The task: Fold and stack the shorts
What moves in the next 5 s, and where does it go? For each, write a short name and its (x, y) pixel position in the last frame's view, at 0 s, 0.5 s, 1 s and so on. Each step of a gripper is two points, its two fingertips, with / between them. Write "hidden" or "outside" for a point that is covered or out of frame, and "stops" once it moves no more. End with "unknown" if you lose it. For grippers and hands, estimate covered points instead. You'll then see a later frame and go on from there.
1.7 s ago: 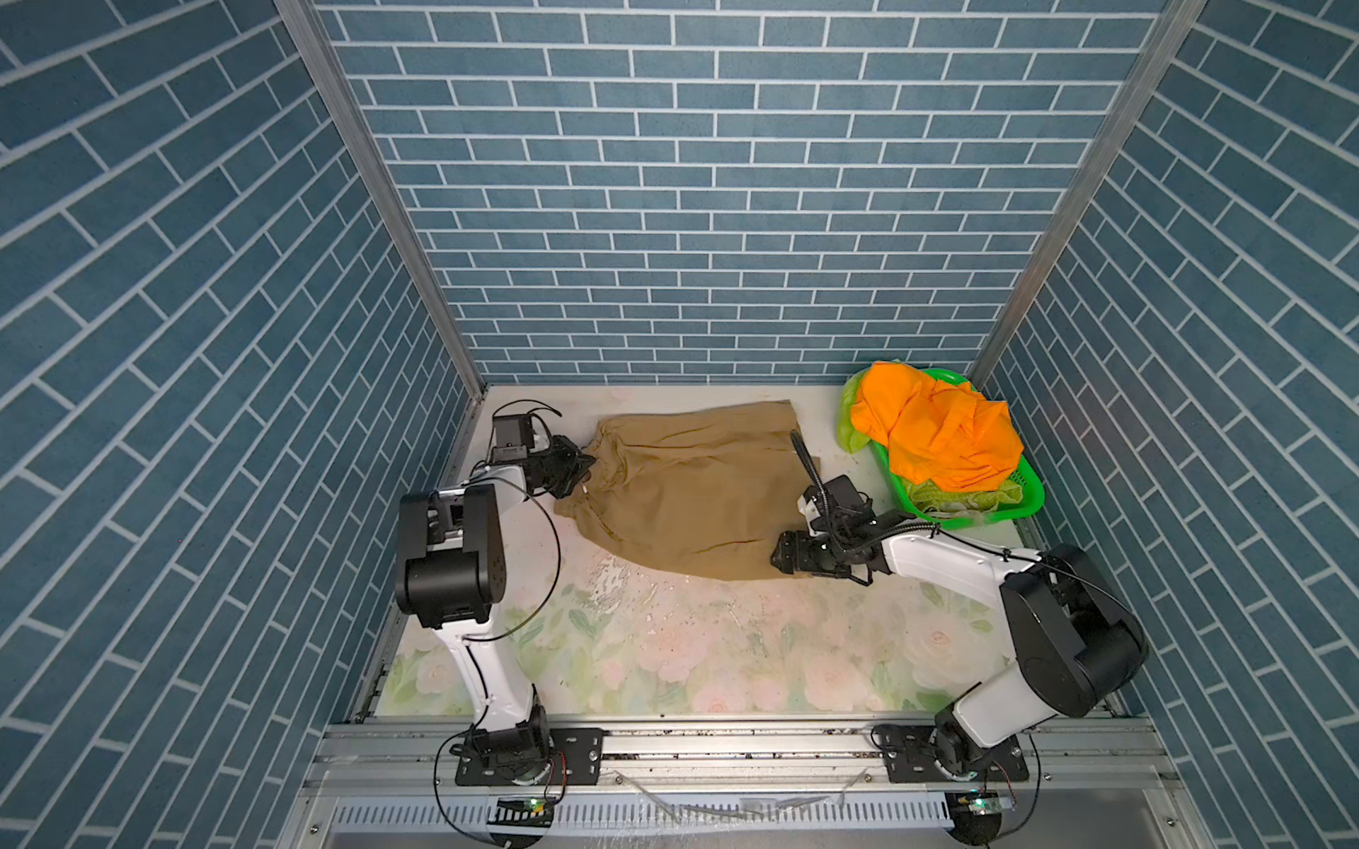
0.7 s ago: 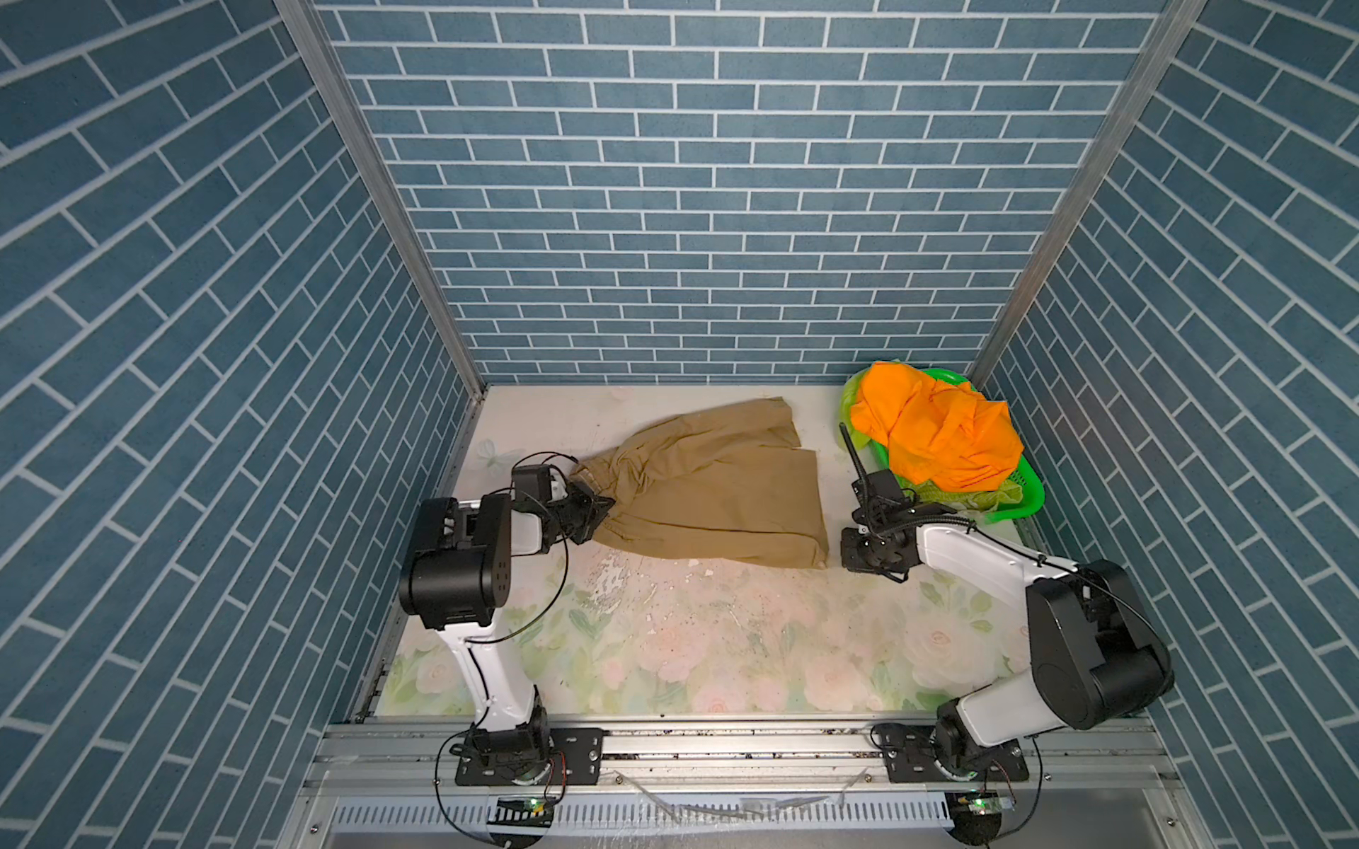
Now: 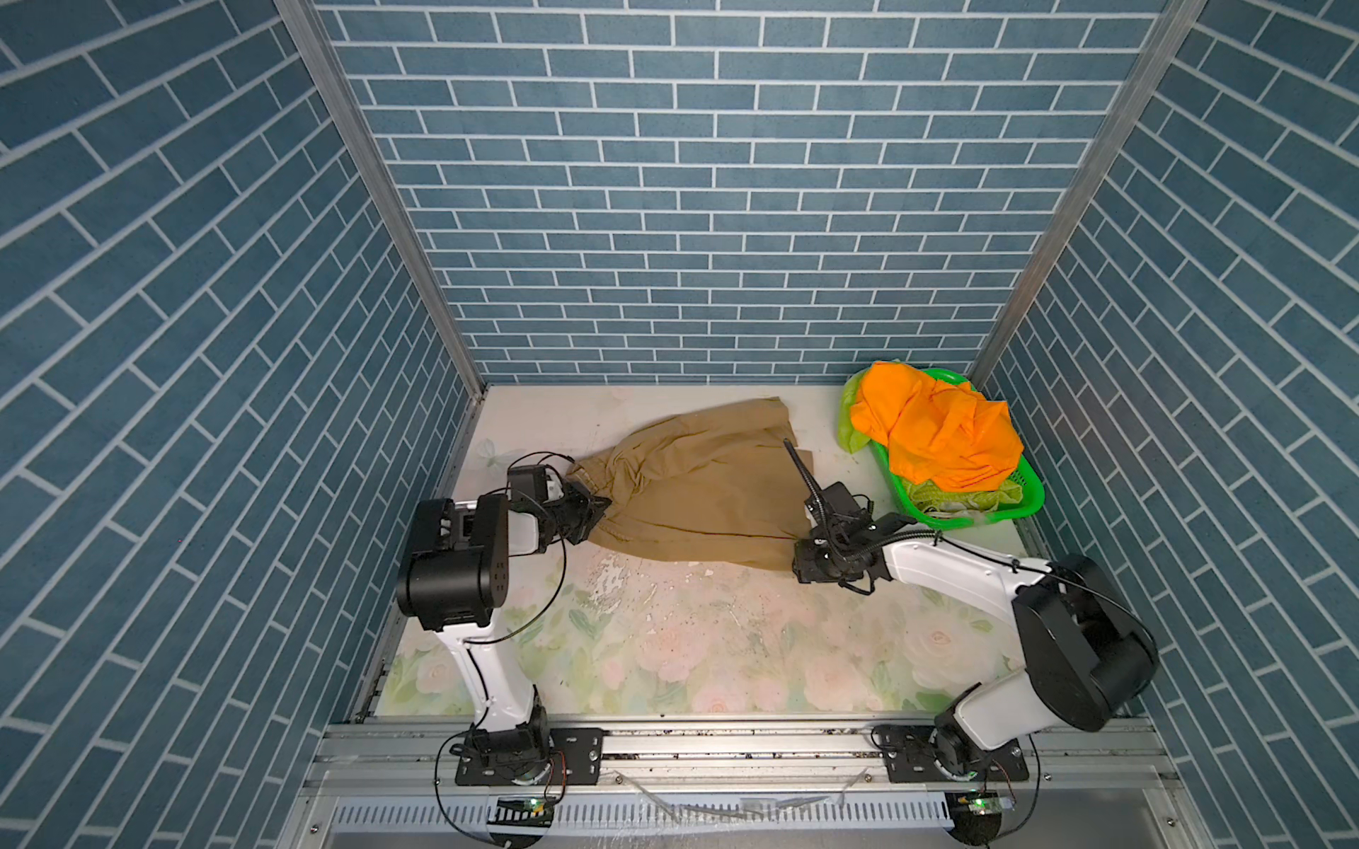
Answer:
robot's right gripper: (794, 568)/(821, 567) (825, 570)/(842, 568) (849, 556)/(869, 556) (798, 570)/(819, 568) (828, 566)/(829, 566) (840, 545)/(842, 545) (843, 502)/(847, 500) (834, 544)/(885, 534) (816, 550)/(831, 551) (814, 569)/(847, 574) (771, 405)/(808, 420)

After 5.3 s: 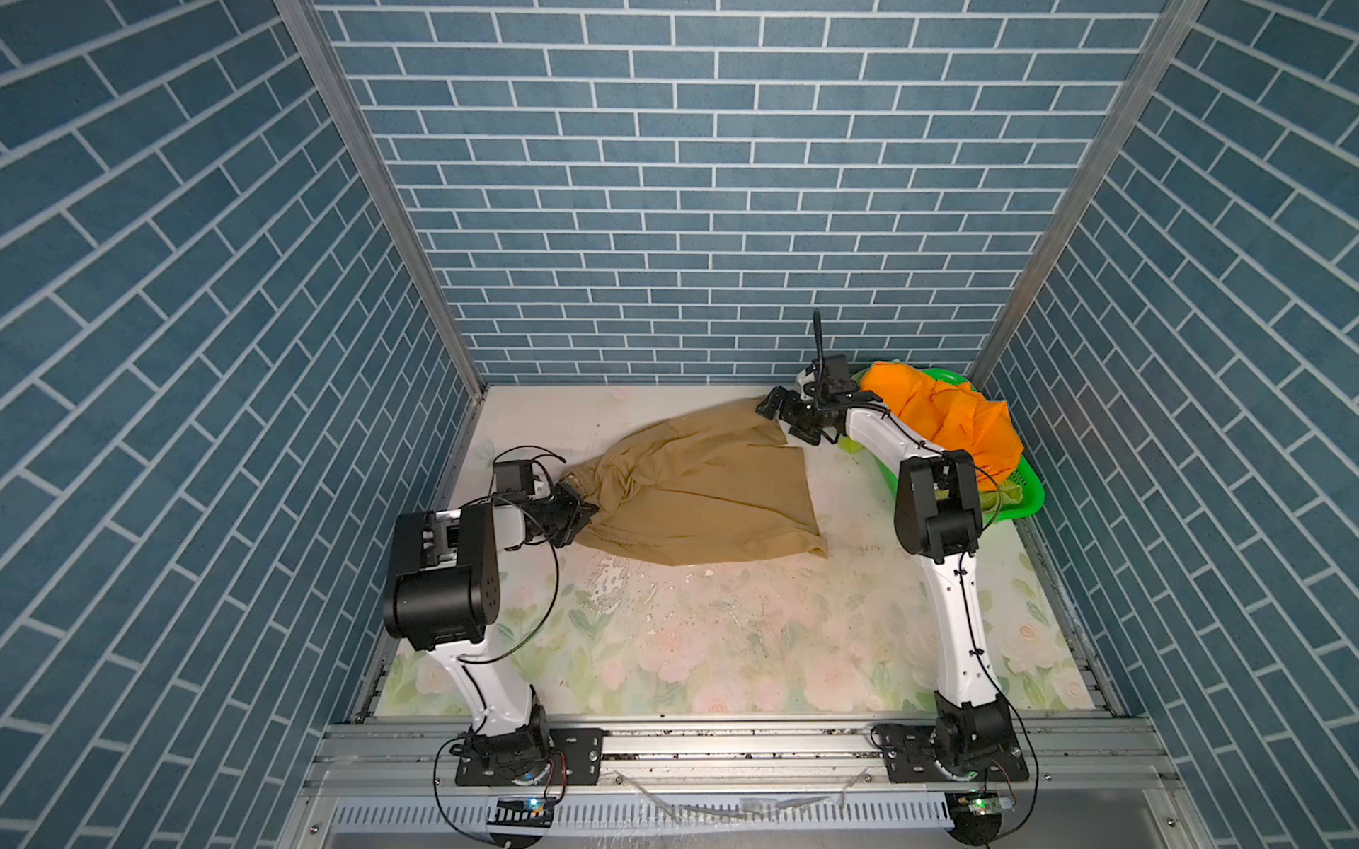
tan shorts: (705, 486) (705, 486) (703, 486) (686, 466) (669, 446) (726, 345) (700, 433) (694, 539) (694, 490) (689, 519) (689, 533)
robot's left gripper: (596, 510)/(597, 508) (596, 512)/(597, 510) (591, 507)/(592, 505) (536, 392)/(536, 390) (516, 370)/(517, 369) (462, 251)/(463, 249) (482, 258)/(483, 257) (551, 440)/(551, 438) (552, 402)/(552, 400) (551, 422)/(552, 421) (546, 480)/(549, 469)
robot's right gripper: (755, 409)/(786, 428) (750, 400)/(761, 411) (758, 410)/(759, 411) (823, 301)/(824, 301) (836, 323)/(838, 323) (1008, 214)/(1010, 214) (950, 217)/(951, 217) (806, 378)/(807, 379) (814, 325)/(815, 325) (814, 422)/(815, 422) (798, 585)/(799, 585)

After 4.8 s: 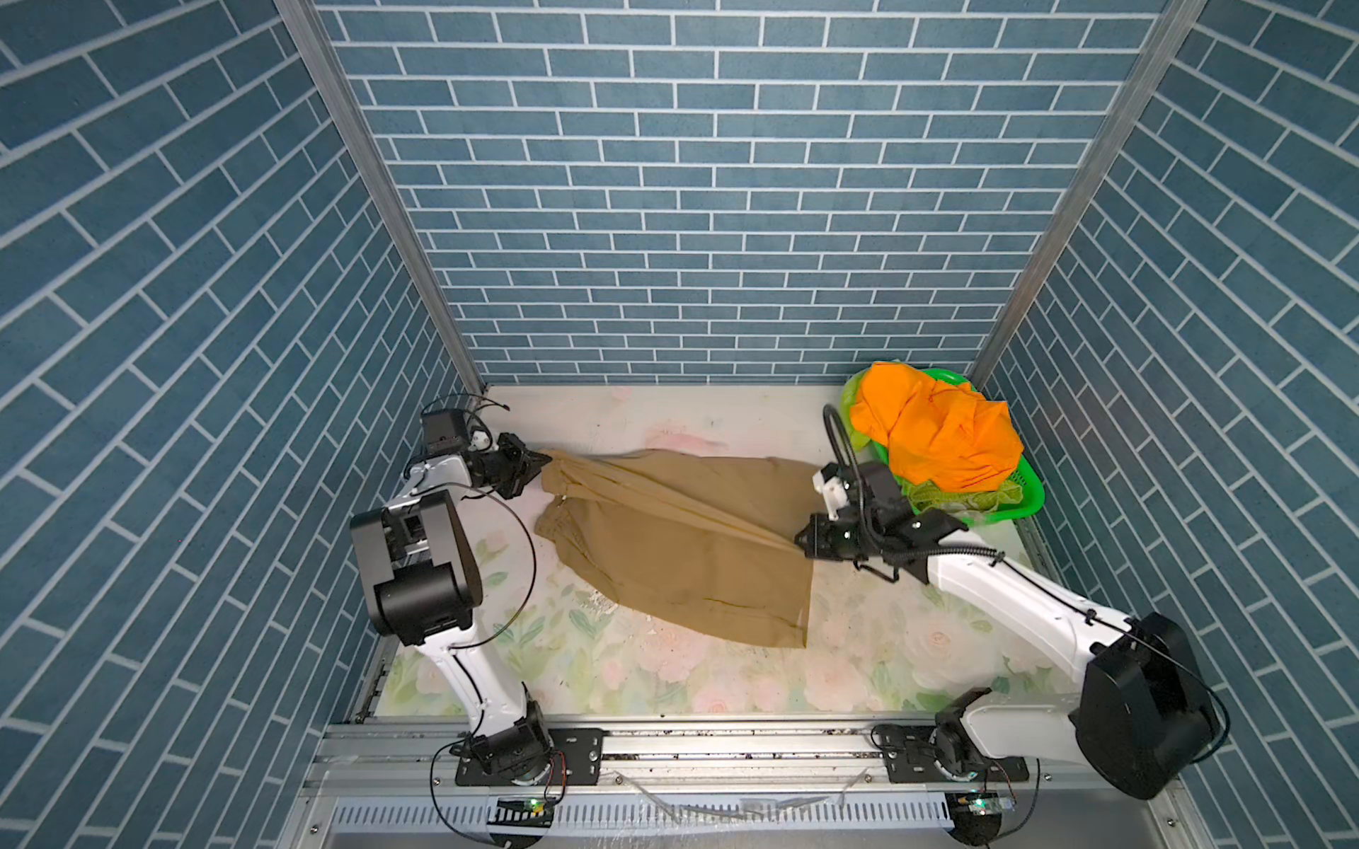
tan shorts: (686, 537) (695, 526) (704, 516) (708, 512) (709, 512) (709, 512) (709, 512) (709, 512) (709, 514) stops
robot's left gripper: (547, 460)/(548, 457) (524, 497)/(535, 467) (566, 512)/(575, 468) (561, 517)/(577, 473) (596, 523)/(622, 487) (602, 519)/(627, 487) (581, 550)/(601, 514) (577, 548)/(589, 521) (575, 534)/(576, 532) (554, 523)/(556, 521) (566, 556)/(567, 554)
robot's right gripper: (798, 540)/(800, 540) (803, 597)/(804, 597) (821, 528)/(822, 528) (829, 496)/(831, 496) (832, 492)/(833, 492) (826, 504)/(828, 504) (826, 502)/(827, 502) (827, 506)/(829, 506) (827, 505)/(829, 506) (820, 508)/(822, 508) (828, 568)/(829, 569)

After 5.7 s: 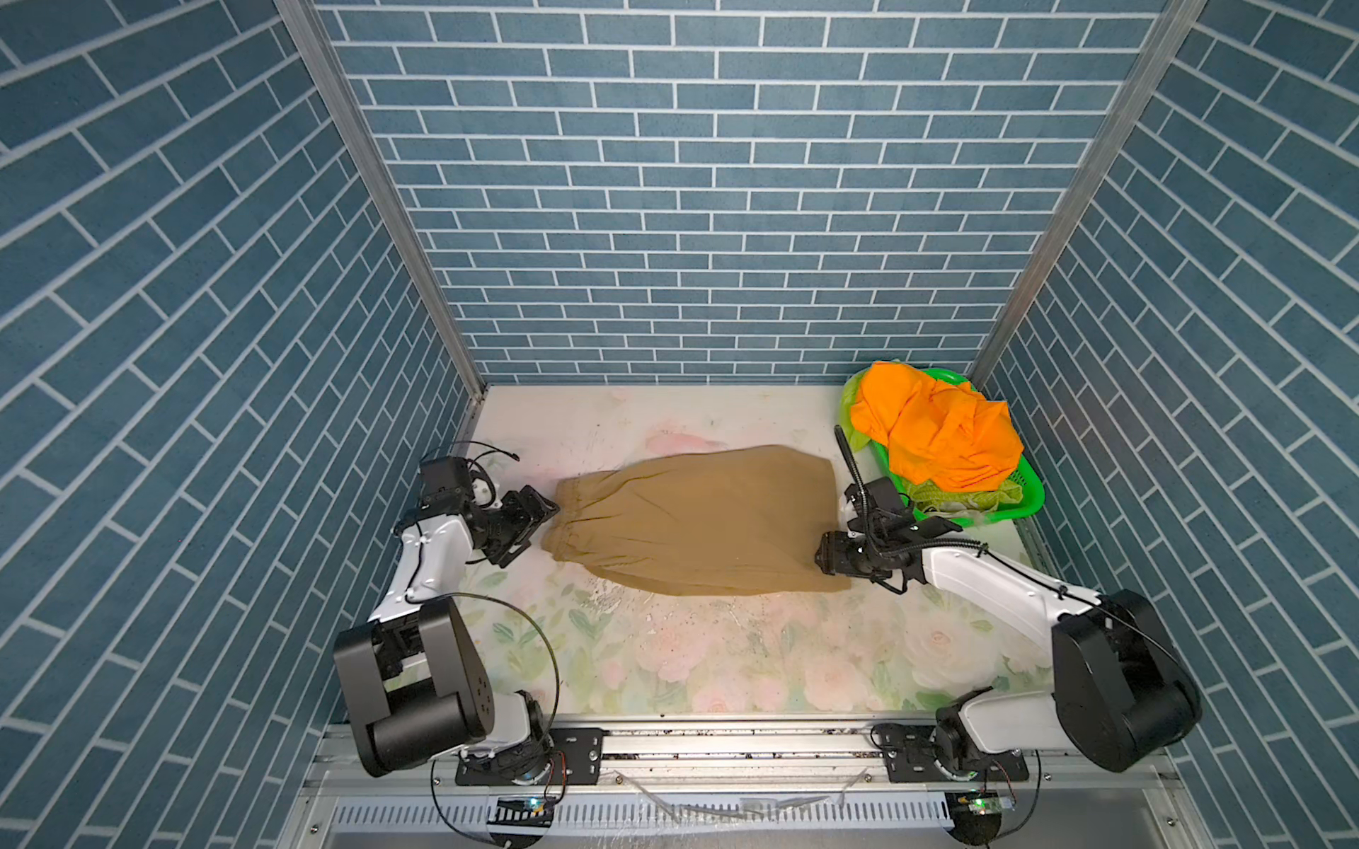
robot's left gripper: (530, 541)/(558, 508) (611, 510)/(642, 479) (610, 554)/(638, 520) (609, 549)/(637, 517) (625, 487)/(657, 459) (597, 518)/(627, 485) (579, 476)/(619, 450) (583, 491)/(624, 467) (568, 501)/(611, 478) (541, 518)/(588, 497) (548, 530)/(586, 512)
robot's right gripper: (817, 559)/(848, 562) (756, 476)/(794, 487) (689, 460)/(717, 476) (738, 444)/(764, 457) (701, 497)/(733, 503) (713, 555)/(749, 562) (753, 529)/(790, 539) (684, 483)/(716, 491) (661, 465)/(692, 472) (698, 462)/(731, 465) (765, 514)/(801, 518)

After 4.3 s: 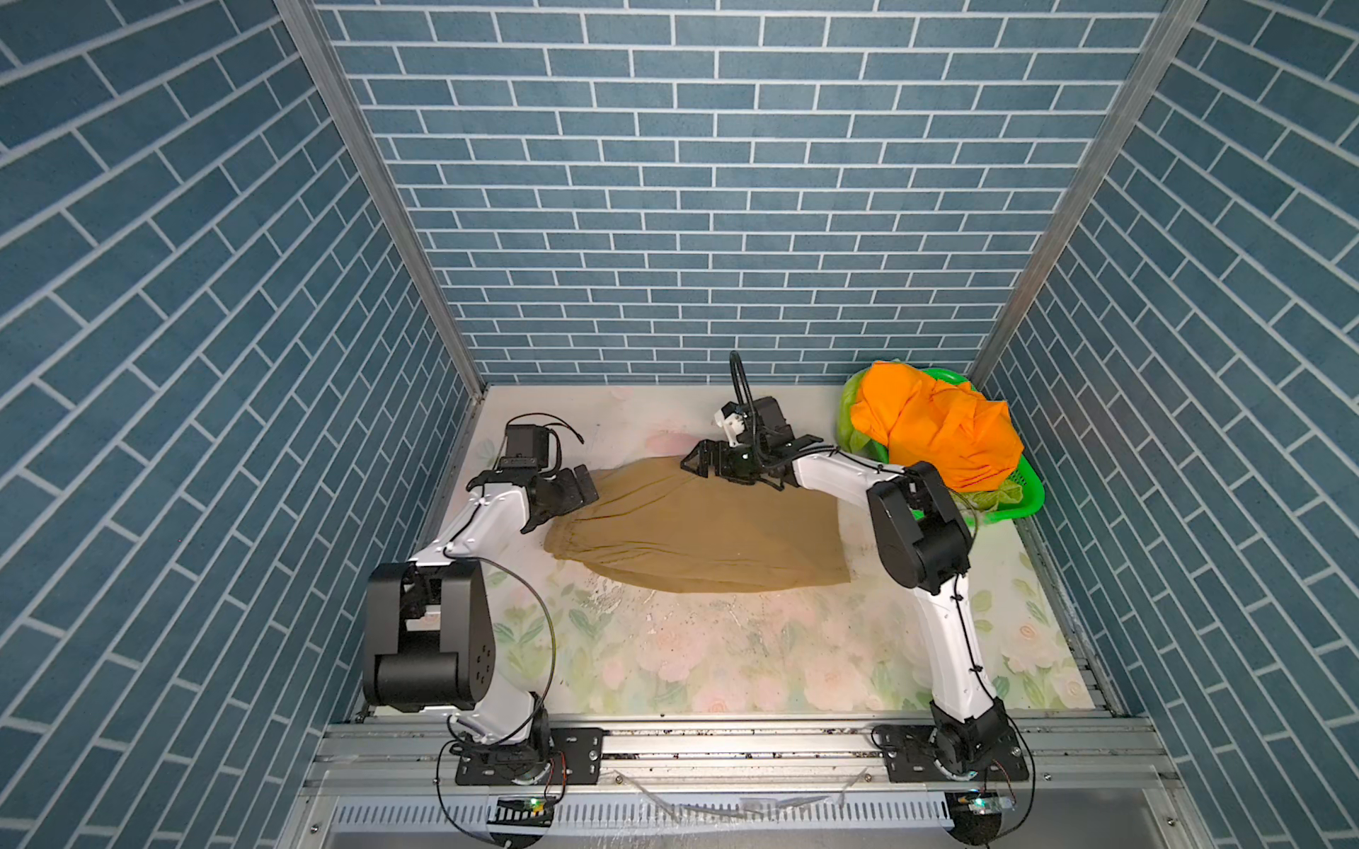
tan shorts: (703, 522) (703, 522) (704, 522) (709, 522) (717, 518) (726, 511) (727, 508) (728, 509) (728, 509) (730, 509) (741, 512)
robot's left gripper: (545, 512)/(592, 491) (543, 528)/(586, 508) (560, 532)/(585, 520) (577, 524)/(582, 523) (595, 496)/(600, 495) (617, 455)/(622, 455) (618, 458)/(623, 458) (616, 456)/(621, 457) (617, 457)/(622, 457) (624, 458)/(629, 458) (637, 449)/(642, 450)
robot's right gripper: (680, 466)/(712, 472) (742, 483)/(777, 484) (779, 519)/(817, 523) (792, 520)/(830, 525) (782, 520)/(819, 529) (708, 534)/(749, 533) (689, 565)/(733, 545) (717, 500)/(765, 488) (698, 452)/(741, 445) (699, 448)/(742, 440) (742, 428)/(791, 424)

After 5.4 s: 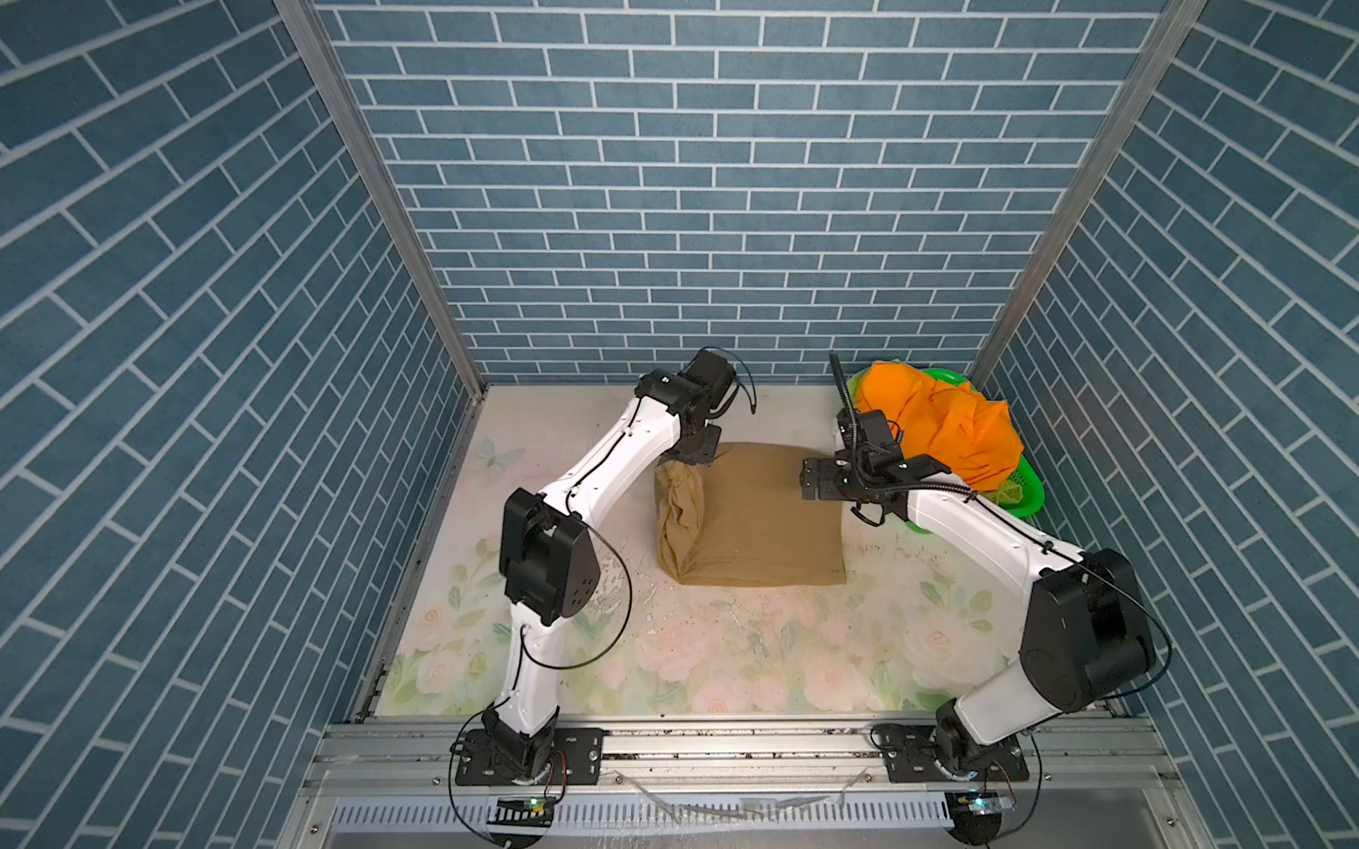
robot's left gripper: (684, 452)/(689, 454) (744, 477)/(748, 478) (767, 485)/(772, 486) (740, 424)/(794, 429) (678, 479)/(727, 473) (703, 492)/(749, 484) (743, 468)/(785, 457) (718, 472)/(759, 462) (695, 479)/(740, 482) (706, 514)/(740, 513) (710, 503)/(712, 503)
robot's right gripper: (803, 478)/(852, 480) (828, 516)/(874, 528) (828, 518)/(871, 533) (817, 512)/(863, 520) (777, 514)/(825, 506) (810, 524)/(812, 523) (830, 538)/(831, 538) (821, 533)/(844, 532) (819, 520)/(869, 520) (831, 534)/(880, 538) (829, 526)/(878, 531)

